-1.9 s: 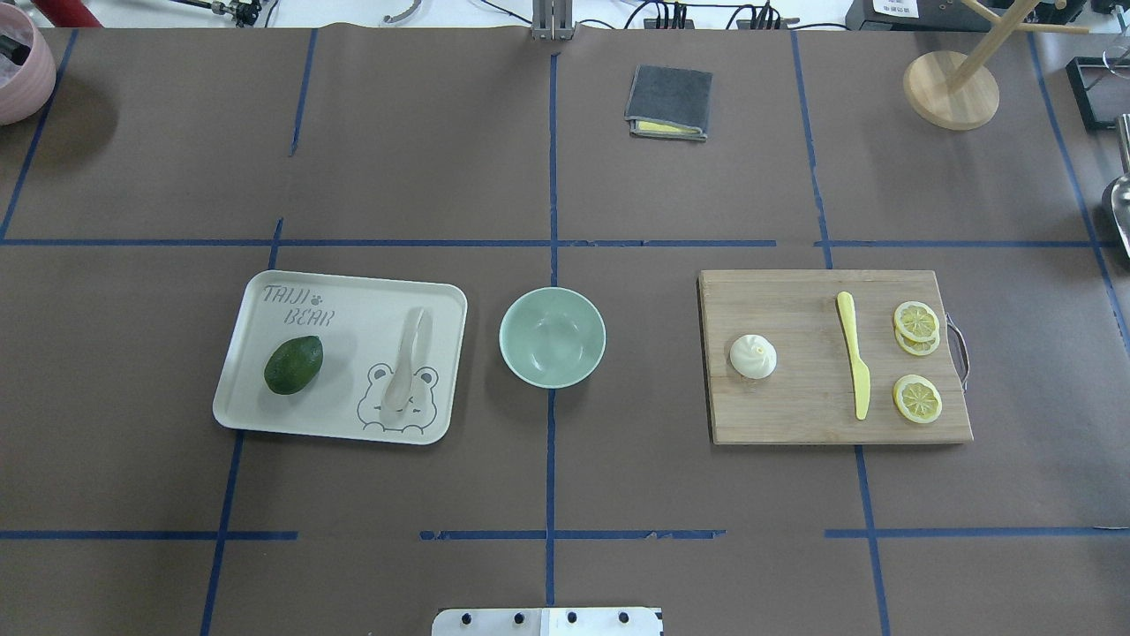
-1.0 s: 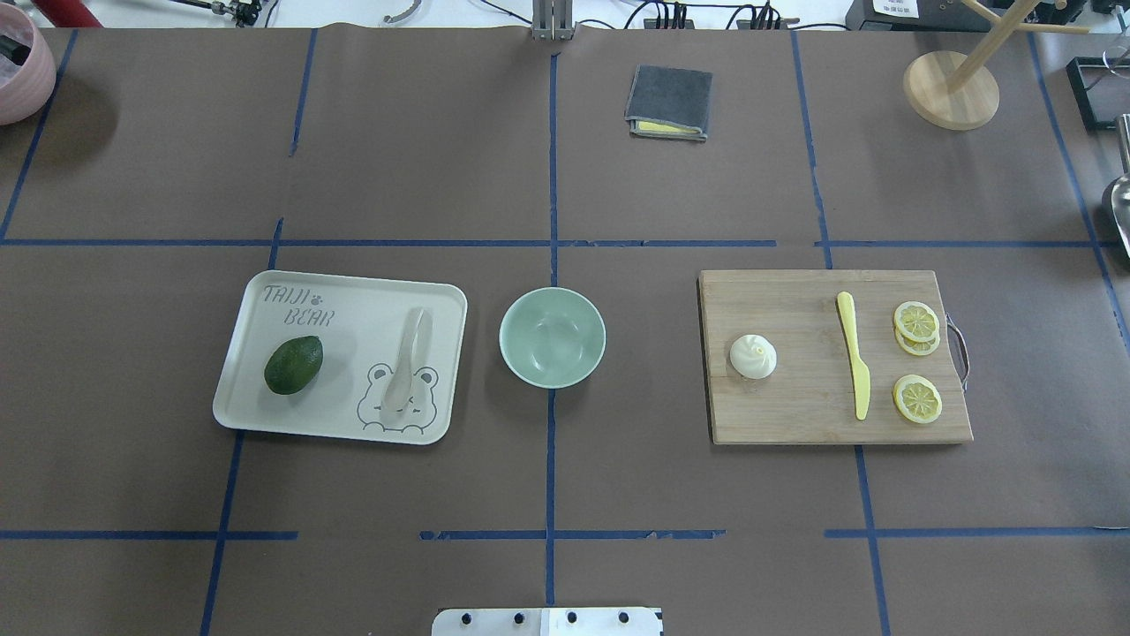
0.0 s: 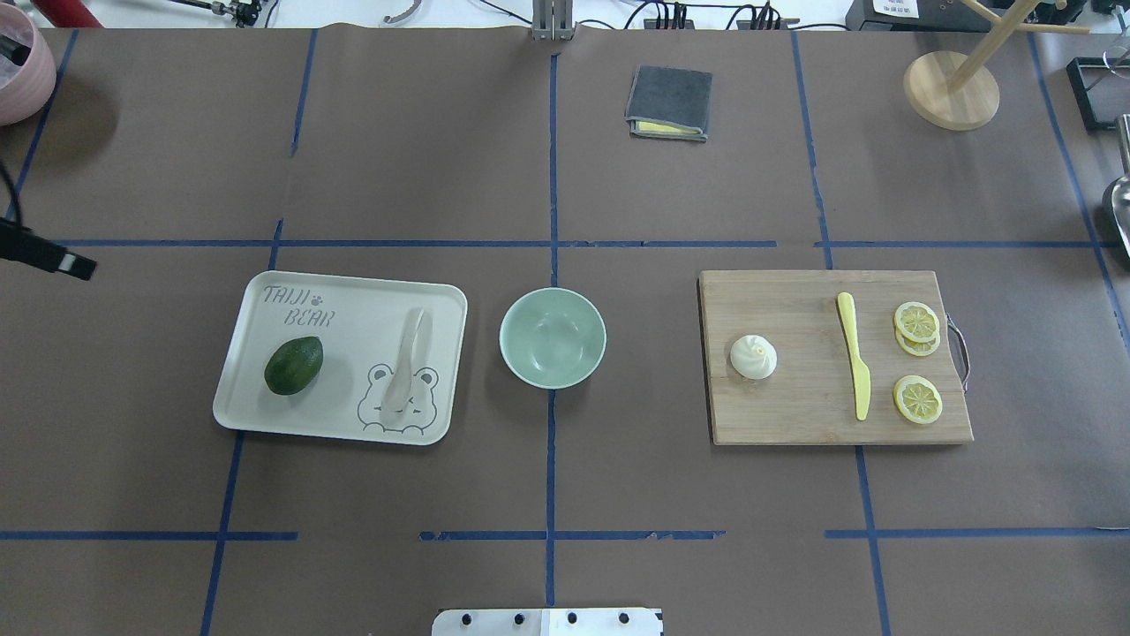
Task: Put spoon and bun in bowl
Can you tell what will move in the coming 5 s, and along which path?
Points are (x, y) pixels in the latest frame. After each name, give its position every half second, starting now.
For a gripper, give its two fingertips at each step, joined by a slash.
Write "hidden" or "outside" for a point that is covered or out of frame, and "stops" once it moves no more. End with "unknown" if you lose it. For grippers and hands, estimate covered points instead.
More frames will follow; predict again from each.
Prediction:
white soup spoon: (404, 367) (404, 367) (404, 367) (404, 367) (405, 368) (407, 370) (411, 366) (474, 346) (533, 327) (552, 322) (553, 322)
robot's left gripper: (43, 251)/(89, 272) (246, 277)/(302, 291) (339, 325)/(396, 339) (372, 331)/(426, 345) (385, 333)/(427, 344) (399, 336)/(426, 343) (415, 337)/(420, 339) (472, 315)/(477, 316) (539, 291)/(544, 291) (537, 284)/(561, 287) (495, 270)/(542, 276)
robot's right gripper: outside outside outside outside outside outside outside outside (1128, 341)/outside (1117, 345)/outside (1034, 346)/(1091, 340)

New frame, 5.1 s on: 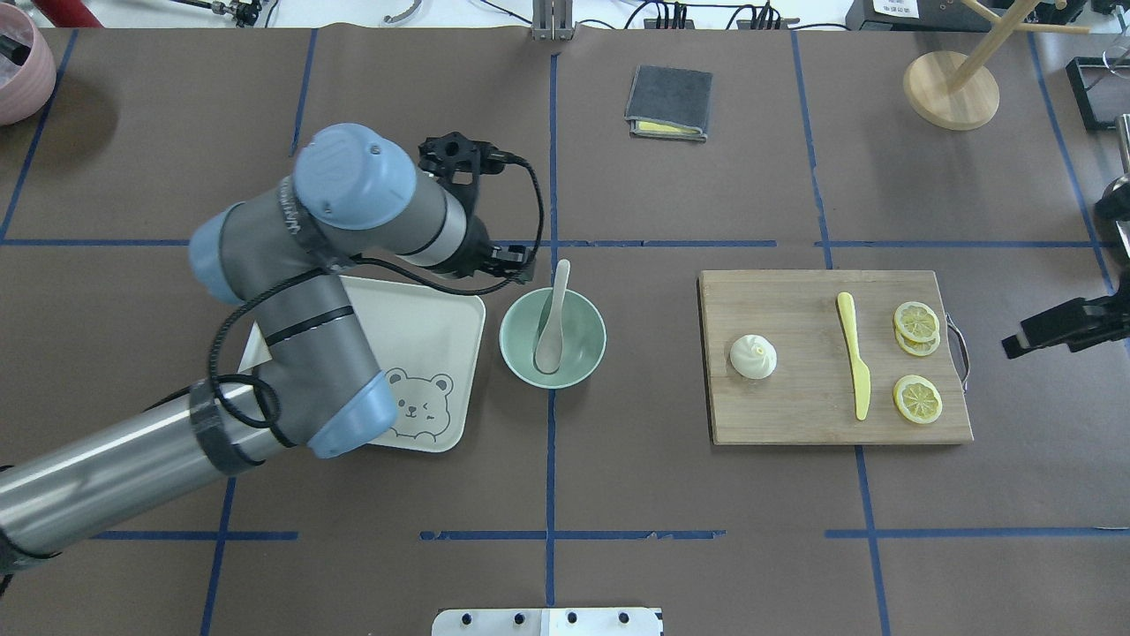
white bun: (752, 357) (752, 357) (752, 357) (752, 357) (752, 357) (749, 356) (706, 351) (625, 342) (548, 335) (556, 352) (562, 356)
robot's left gripper: (476, 268)/(523, 275) (352, 218)/(401, 233) (242, 171)/(294, 193) (237, 165)/(292, 188) (236, 165)/(293, 189) (237, 168)/(294, 191) (235, 168)/(294, 192) (224, 167)/(284, 191) (214, 172)/(274, 196) (209, 176)/(270, 200) (173, 170)/(233, 200)
robot's right gripper: (1008, 348)/(1065, 342) (812, 366)/(877, 366) (730, 374)/(796, 372) (713, 360)/(776, 358) (720, 356)/(774, 355) (730, 354)/(764, 354) (718, 346)/(750, 347) (618, 323)/(652, 330) (533, 319)/(568, 330) (526, 322)/(576, 337) (559, 313)/(628, 335)

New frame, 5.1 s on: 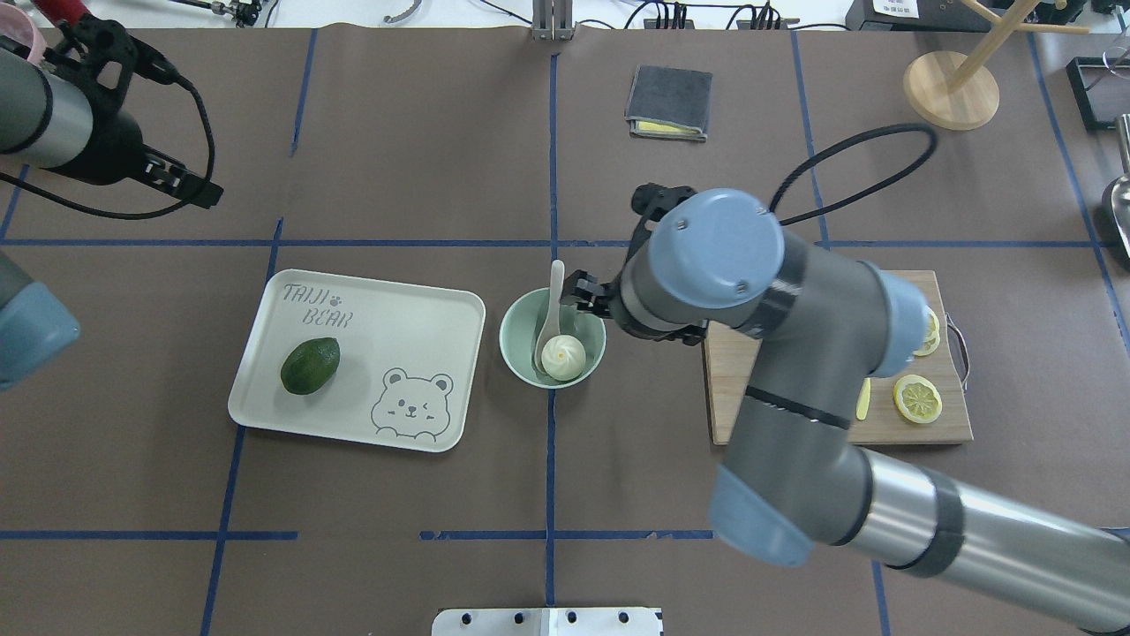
robot's left gripper: (151, 160)/(210, 193) outside/(5, 165) outside outside outside outside outside outside outside outside outside
robot's right gripper: (587, 307)/(657, 329) (788, 249)/(861, 261) (991, 236)/(1064, 232) outside outside outside outside outside outside stops

